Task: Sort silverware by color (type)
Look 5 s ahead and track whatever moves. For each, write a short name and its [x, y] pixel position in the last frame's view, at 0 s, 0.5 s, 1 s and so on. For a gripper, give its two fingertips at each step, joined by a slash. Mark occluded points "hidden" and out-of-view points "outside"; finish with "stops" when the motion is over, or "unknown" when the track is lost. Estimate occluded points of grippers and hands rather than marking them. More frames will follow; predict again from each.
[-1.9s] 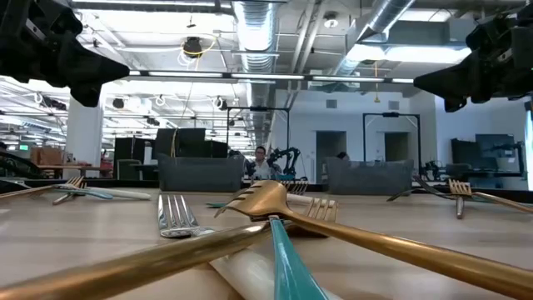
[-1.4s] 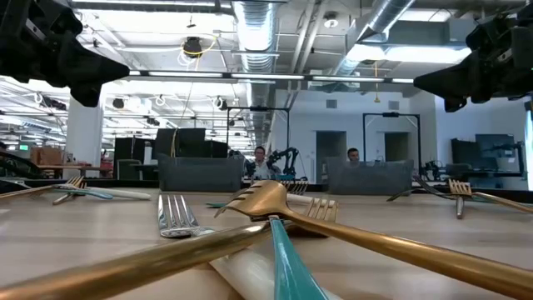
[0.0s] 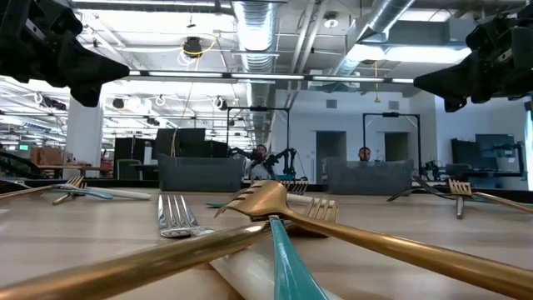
teal-handled fork: [254, 197] [254, 197] [254, 197] [254, 197] [254, 197] [254, 197] [254, 197] [254, 197] [254, 197] [283, 183] [311, 169]
white-handled fork: [291, 197] [291, 197] [291, 197] [291, 197] [291, 197] [291, 197] [291, 197] [291, 197] [291, 197] [306, 198] [321, 198]
gold fork: [281, 192] [281, 192] [281, 192] [281, 192] [281, 192] [281, 192] [281, 192] [281, 192] [281, 192] [258, 195] [235, 199]
teal-handled fork: [275, 197] [275, 197] [275, 197] [275, 197] [275, 197] [275, 197] [275, 197] [275, 197] [275, 197] [307, 200] [339, 203]
robot's left gripper: [126, 73]/[126, 73] [128, 71]/[128, 71] [131, 33]/[131, 33] [135, 49]/[135, 49] [137, 58]/[137, 58] [137, 84]/[138, 84] [136, 94]/[137, 93] stops
robot's right gripper: [416, 85]/[414, 87] [416, 83]/[414, 85] [413, 77]/[411, 80] [409, 104]/[410, 107] [390, 107]/[394, 110] [405, 146]/[414, 151] [355, 154]/[364, 162] [305, 170]/[315, 180] [291, 186]/[300, 196] [288, 186]/[289, 187] [331, 136]/[332, 136]

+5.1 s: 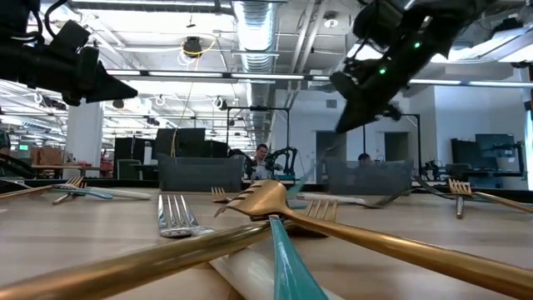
teal-handled fork: [315, 167] [351, 127] [369, 155] [367, 182] stops
white-handled fork: [323, 198] [323, 198] [323, 198] [323, 198] [323, 198] [323, 198] [323, 198] [322, 198] [308, 189] [274, 122] [259, 109]
robot's left gripper: [135, 96]/[137, 95] [136, 97]/[137, 96] [136, 97]/[137, 96] [137, 97]/[138, 95] [137, 97]/[138, 95] [137, 97]/[138, 95] [139, 95]/[140, 93] [142, 108]/[144, 104] [156, 101]/[156, 96] [172, 96]/[173, 89] [190, 88]/[192, 79]
robot's right gripper: [340, 131]/[341, 131] [372, 93]/[373, 94] [383, 125]/[385, 125] [380, 130]/[388, 131] [376, 112]/[385, 116] [360, 120]/[365, 126] [317, 156]/[319, 160] [320, 201]/[322, 200] [311, 205]/[313, 205] [264, 119]/[268, 122] [252, 104]/[255, 107]

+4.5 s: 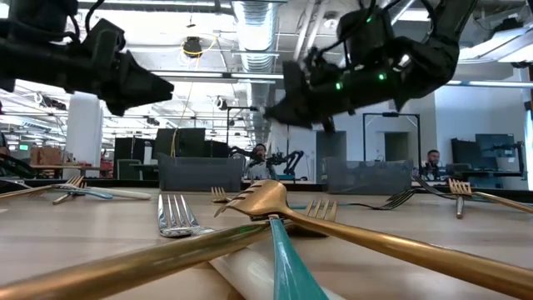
white-handled fork: [272, 115] [258, 108] [263, 124] [263, 133] [262, 135] [258, 132] [253, 126] [231, 137] [205, 154] [188, 170] [202, 185]
robot's left gripper: [173, 95]/[175, 88] [192, 88]/[193, 79] [209, 94]/[212, 88] [207, 86]/[209, 91] [222, 90]/[222, 102] [231, 106]/[229, 120] [225, 114]/[223, 121] [204, 122]/[204, 122] [174, 138]/[174, 138] [164, 137]/[166, 145] [181, 116]/[186, 123]
robot's right gripper: [263, 113]/[267, 116] [252, 108]/[256, 110] [259, 125]/[263, 124] [257, 134]/[262, 136] [253, 132]/[258, 135] [252, 132]/[257, 136] [245, 123]/[250, 128] [253, 124]/[263, 132] [270, 126]/[285, 132] [268, 125]/[283, 131] [266, 126]/[280, 134]

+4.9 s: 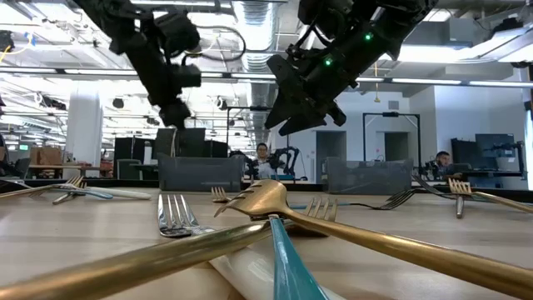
gold fork: [491, 197] [491, 197] [491, 197] [491, 197] [491, 197] [493, 199] [491, 197] [433, 162] [325, 98] [294, 85] [271, 93]
gold fork: [460, 200] [460, 200] [460, 200] [460, 200] [460, 200] [460, 200] [464, 202] [470, 205] stops
robot's left gripper: [180, 120]/[184, 128] [176, 136]/[176, 138] [192, 143]/[189, 145] [202, 133]/[200, 134] [209, 123]/[208, 123] [211, 119]/[211, 119] [210, 121]/[209, 123] [223, 101]/[222, 99] [272, 74]/[272, 64] [288, 66]/[290, 57] [294, 69]/[294, 68]
robot's right gripper: [266, 126]/[281, 133] [288, 149]/[299, 156] [411, 192]/[414, 186] [406, 136]/[410, 137] [427, 159]/[437, 166] [494, 189]/[511, 189] [497, 212]/[511, 212] [428, 156]/[431, 158] [305, 87]/[307, 89] [289, 83]/[291, 85] [288, 84]/[291, 87]

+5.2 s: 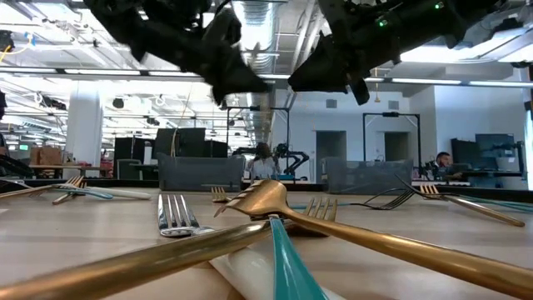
gold fork: [262, 96] [90, 52] [17, 45] [2, 48] hidden hidden hidden hidden hidden hidden hidden
robot's left gripper: [265, 87]/[265, 87] [108, 61]/[108, 61] [10, 64]/[10, 63] outside outside [59, 83]/[65, 69] [120, 122]/[121, 116] [188, 103]/[188, 100] [202, 82]/[208, 78] [188, 104]/[192, 100] [184, 111]/[185, 106]
robot's right gripper: [289, 84]/[294, 90] [294, 99]/[300, 104] [299, 115]/[305, 119] [300, 117]/[305, 120] [299, 115]/[305, 119] [313, 133]/[318, 136] [362, 144]/[367, 145] [355, 137]/[359, 136] [364, 107]/[369, 107] [389, 128]/[397, 126] [429, 133]/[435, 137]

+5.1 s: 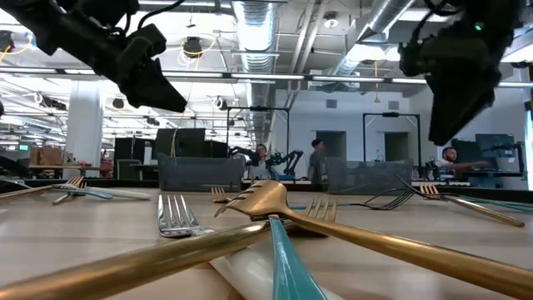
teal-handled fork: [460, 197] [460, 197] [460, 199] [443, 183] [414, 153] [385, 124] [372, 132] [368, 165] [366, 183] stops
robot's left gripper: [184, 110]/[185, 105] [185, 105]/[188, 100] [185, 105]/[188, 100] [185, 106]/[187, 101] [185, 106]/[187, 102] [184, 107]/[187, 103] [179, 112]/[183, 109] [176, 115]/[180, 113] [175, 116]/[179, 114] [176, 113]/[179, 110] [183, 115]/[185, 113]
robot's right gripper: [434, 144]/[439, 147] [454, 188]/[457, 186] [447, 199]/[450, 197] [441, 196]/[441, 196] [410, 148]/[410, 148] [386, 118]/[386, 118] [354, 108]/[354, 107] [359, 132]/[360, 130] [353, 140]/[358, 140] [352, 139]/[357, 140] [306, 123]/[311, 130]

